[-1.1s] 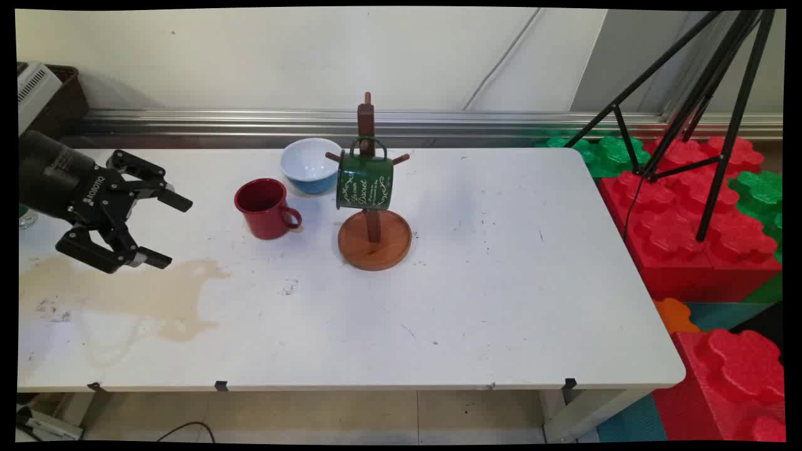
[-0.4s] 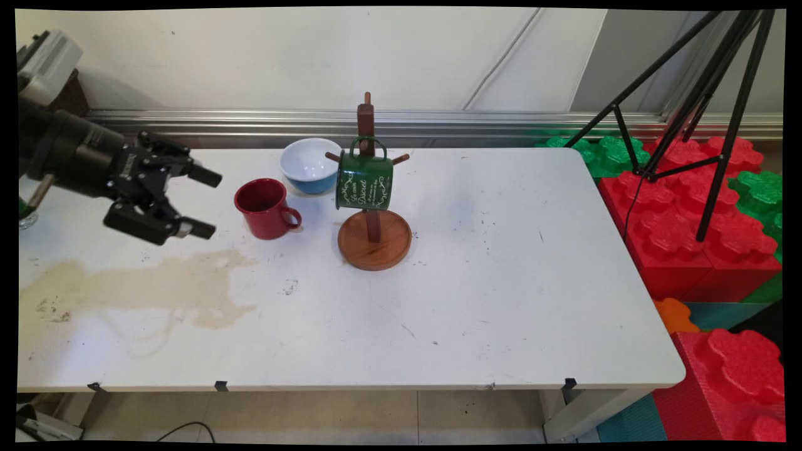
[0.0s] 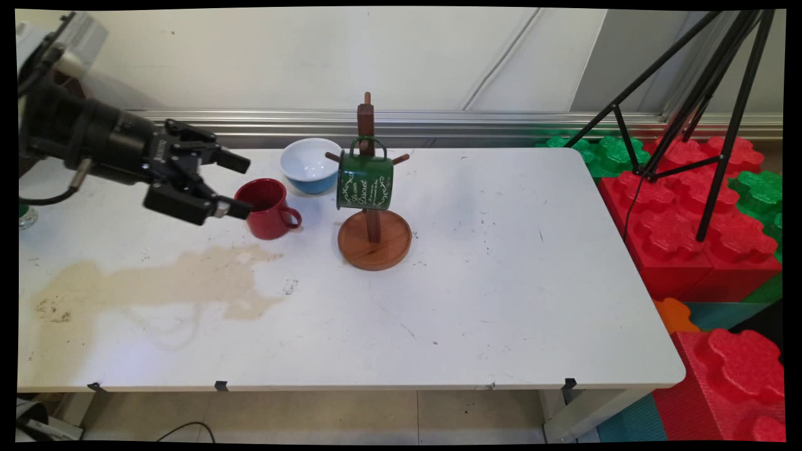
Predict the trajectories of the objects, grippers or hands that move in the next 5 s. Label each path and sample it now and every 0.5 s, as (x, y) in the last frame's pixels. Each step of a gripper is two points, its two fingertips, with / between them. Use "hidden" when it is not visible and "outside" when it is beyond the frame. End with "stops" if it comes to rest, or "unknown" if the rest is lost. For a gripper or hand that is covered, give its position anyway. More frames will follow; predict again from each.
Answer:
green mug with white lettering: (365, 179) (365, 179) (365, 179) (365, 179) (367, 179) (371, 180) (366, 178) (361, 173) (356, 177) (319, 198) (273, 213)
black two-finger gripper: (248, 212)/(248, 167) (293, 204)/(284, 169) (329, 202)/(313, 173) (355, 207)/(337, 180) (370, 210)/(355, 188) (374, 205)/(368, 196) (366, 200)/(363, 195) (361, 198)/(359, 193) (353, 205)/(352, 199) (312, 224)/(313, 218) (263, 237)/(265, 231)

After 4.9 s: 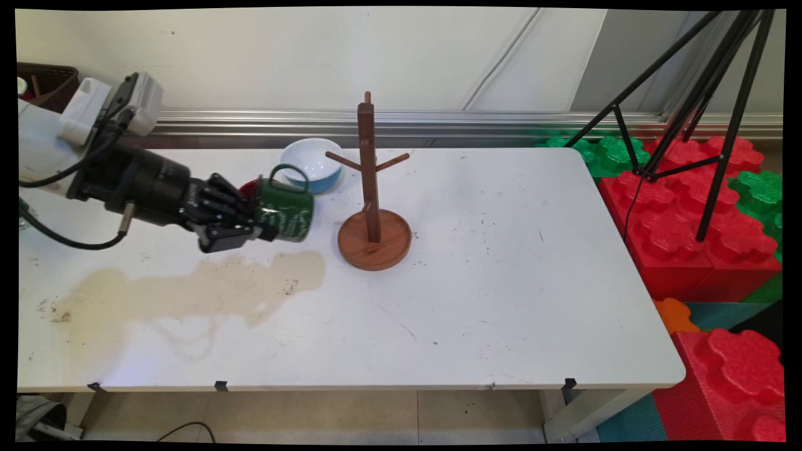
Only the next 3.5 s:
green mug with white lettering: (284, 209) (241, 222) (207, 233) (194, 242) (194, 250) (198, 255) (202, 260) (204, 264)
black two-finger gripper: (274, 234)/(277, 228) (231, 245)/(233, 239) (196, 256)/(199, 249) (184, 264)/(187, 257) (185, 270)/(188, 264) (190, 275)/(193, 269) (195, 279)/(197, 272) (198, 283)/(200, 277)

